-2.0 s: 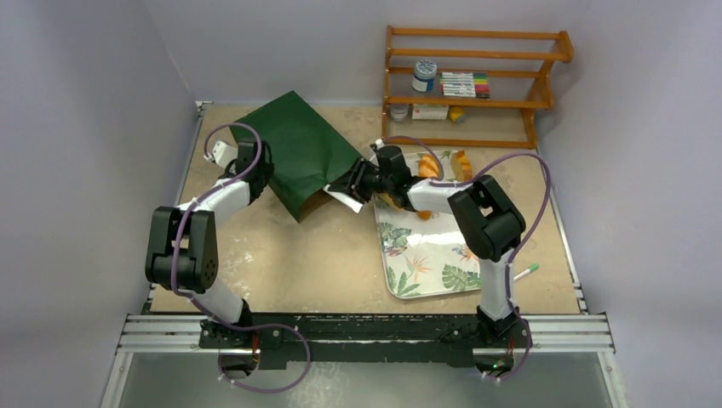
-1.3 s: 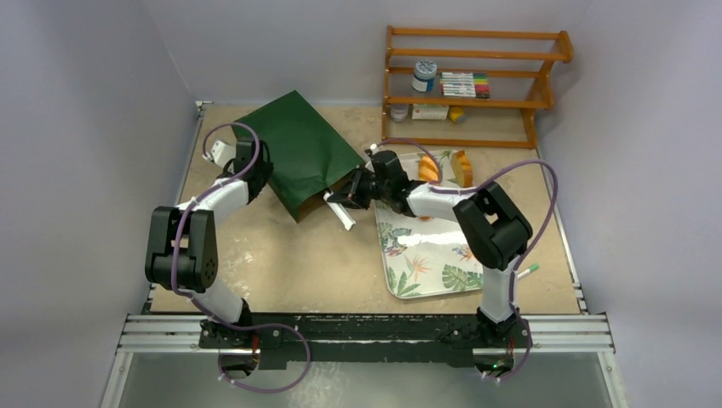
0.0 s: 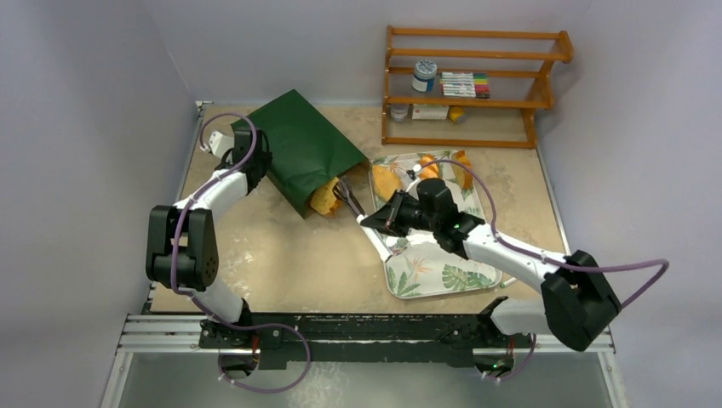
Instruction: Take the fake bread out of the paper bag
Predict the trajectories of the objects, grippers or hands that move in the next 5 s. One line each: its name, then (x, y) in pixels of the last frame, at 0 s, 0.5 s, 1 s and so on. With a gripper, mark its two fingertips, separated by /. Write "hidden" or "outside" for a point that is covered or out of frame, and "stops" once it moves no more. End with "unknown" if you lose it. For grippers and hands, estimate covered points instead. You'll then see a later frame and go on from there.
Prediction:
metal tongs with white handle: (363, 220) (384, 221) (418, 214) (444, 204) (448, 210) (447, 210) (443, 201) stops
seeded bread slice: (326, 196) (349, 186) (399, 174) (443, 165) (455, 175) (456, 176) (452, 170) stops
robot's right gripper: (364, 224)/(364, 224) (385, 225)/(385, 225) (420, 222)/(421, 223) (444, 205)/(444, 206) (446, 214)/(447, 215) (445, 214)/(446, 214) (443, 204)/(445, 205) (438, 203)/(442, 204) (435, 206)/(442, 209) stops

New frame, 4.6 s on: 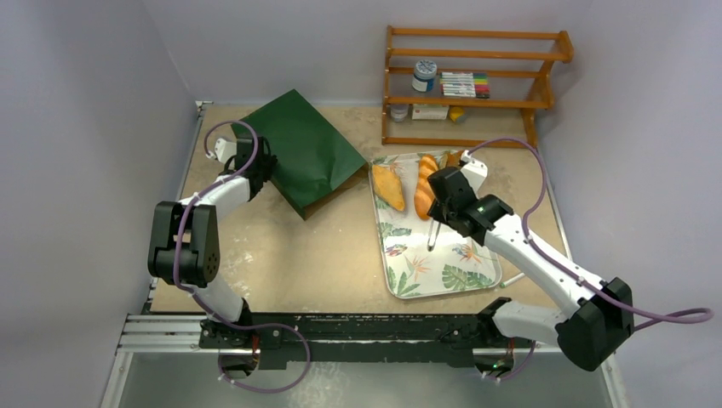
metal tongs with white handle: (441, 205) (443, 203) (444, 200) (445, 200) (445, 201) (442, 207) (439, 212) (420, 215) (388, 219) (369, 227) (360, 236)
seeded bread slice: (449, 171) (448, 173) (446, 175) (446, 177) (445, 179) (443, 182) (441, 184) stops
robot's left gripper: (272, 164)/(273, 160) (272, 164)/(273, 160) (272, 164)/(273, 160) (272, 164)/(273, 160) (272, 164)/(273, 160) (272, 164)/(273, 160) (271, 164)/(273, 160) (271, 163)/(273, 159) (267, 160)/(268, 156) (254, 154)/(257, 146) (238, 140)/(241, 129)
robot's right gripper: (436, 207)/(444, 211) (437, 208)/(445, 212) (437, 208)/(446, 212) (438, 208)/(448, 212) (438, 208)/(448, 212) (431, 215)/(441, 219) (428, 216)/(439, 220) (419, 215)/(429, 218) (380, 219)/(390, 220) (363, 237)/(371, 236) (359, 240)/(367, 239)

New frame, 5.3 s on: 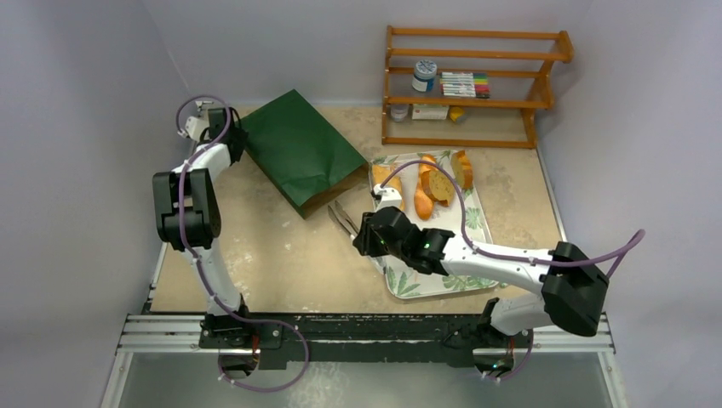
green paper bag: (300, 152) (300, 152) (300, 151) (301, 150) (299, 150) (297, 140) (297, 134) (299, 142) (300, 149) (301, 157) (303, 171)
metal tongs with white handle: (357, 238) (353, 237) (352, 233) (356, 230) (358, 223) (352, 215) (345, 211) stops
robot's left gripper: (238, 149)/(242, 138) (236, 138)/(240, 127) (243, 132)/(243, 132) (236, 124)/(236, 124) (237, 118)/(237, 118) (246, 94)/(246, 94) (249, 80)/(249, 80) (261, 101)/(262, 101) (261, 99)/(261, 99) (261, 116)/(261, 115) (243, 135)/(243, 135)
robot's right gripper: (355, 242)/(363, 241) (350, 241)/(358, 240) (350, 238)/(358, 236) (353, 234)/(360, 233) (362, 223)/(370, 222) (347, 218)/(353, 217) (344, 215)/(350, 214) (342, 213)/(349, 211) (343, 215)/(350, 214) (346, 216)/(352, 215) (344, 210)/(350, 209)

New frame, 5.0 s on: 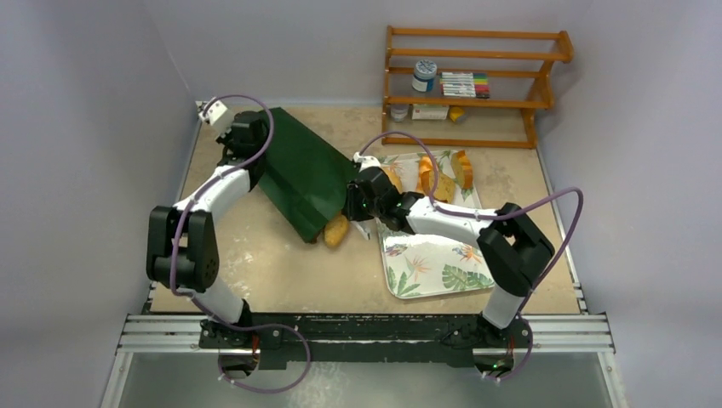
metal tongs with white handle: (347, 206) (358, 202) (369, 201) (376, 220) (383, 240) (381, 251) (379, 263) (377, 269) (376, 276) (371, 285) (370, 287)
oval bread roll: (336, 229) (345, 226) (352, 223) stops
robot's left gripper: (244, 134)/(244, 133) (243, 154)/(243, 154) (241, 162)/(241, 162) (242, 163)/(242, 163) (241, 165)/(241, 165) (240, 168)/(241, 168) (240, 172)/(240, 172) stops
robot's right gripper: (344, 210)/(350, 209) (350, 198)/(357, 197) (362, 198)/(370, 197) (374, 229)/(383, 228) (380, 242)/(389, 242) (377, 255)/(389, 257) (376, 265)/(388, 268) (376, 268)/(388, 272) (379, 273)/(390, 281) (370, 268)/(381, 278) (359, 272)/(375, 275)

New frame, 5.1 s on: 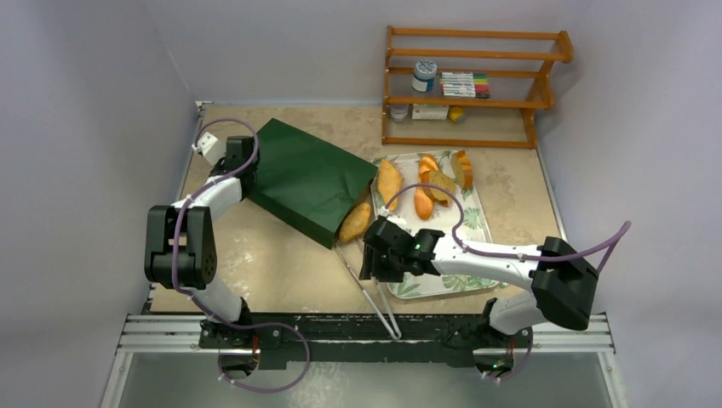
metal tongs with white handle: (370, 287) (370, 287) (370, 287) (370, 287) (370, 288) (368, 287) (368, 280) (368, 272) (368, 265) (368, 256) (372, 255)
oval bread roll: (355, 222) (355, 222) (355, 222) (354, 224) (355, 223) (356, 222) (358, 217) (361, 211) (364, 205) (369, 201) (372, 205)
robot's right gripper: (361, 277)/(379, 279) (362, 284)/(384, 281) (359, 296)/(381, 291) (364, 298)/(378, 295) (367, 300)/(382, 300) (362, 302)/(379, 302) (368, 300)/(385, 305) (369, 293)/(386, 299) (359, 275)/(377, 281) (365, 266)/(371, 267) (368, 265)/(375, 266)

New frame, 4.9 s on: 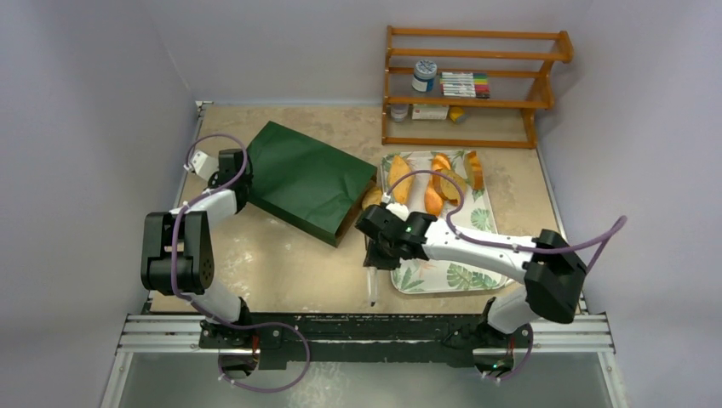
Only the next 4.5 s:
green paper bag: (305, 183) (305, 183) (304, 184) (303, 184) (301, 184) (299, 185) (297, 186) (293, 187) stops
metal tongs with white handle: (371, 252) (375, 271) (400, 290) (419, 301) (419, 301) (413, 298) (407, 296) (401, 290) (358, 291) (333, 294)
oval bread roll: (372, 203) (369, 216) (398, 230) (421, 240) (426, 241) stops
robot's left gripper: (241, 182)/(241, 182) (240, 184)/(240, 184) (238, 186)/(238, 186) (237, 186)/(237, 186) (234, 189)/(234, 189) (232, 190)/(232, 189) (229, 190)/(229, 190) (224, 191)/(224, 191) stops
robot's right gripper: (368, 264)/(375, 265) (373, 282)/(381, 283) (399, 301)/(407, 303) (419, 310)/(427, 313) (415, 310)/(423, 313) (412, 307)/(426, 313) (402, 301)/(416, 307) (397, 293)/(412, 297) (363, 278)/(378, 278) (350, 278)/(369, 276)

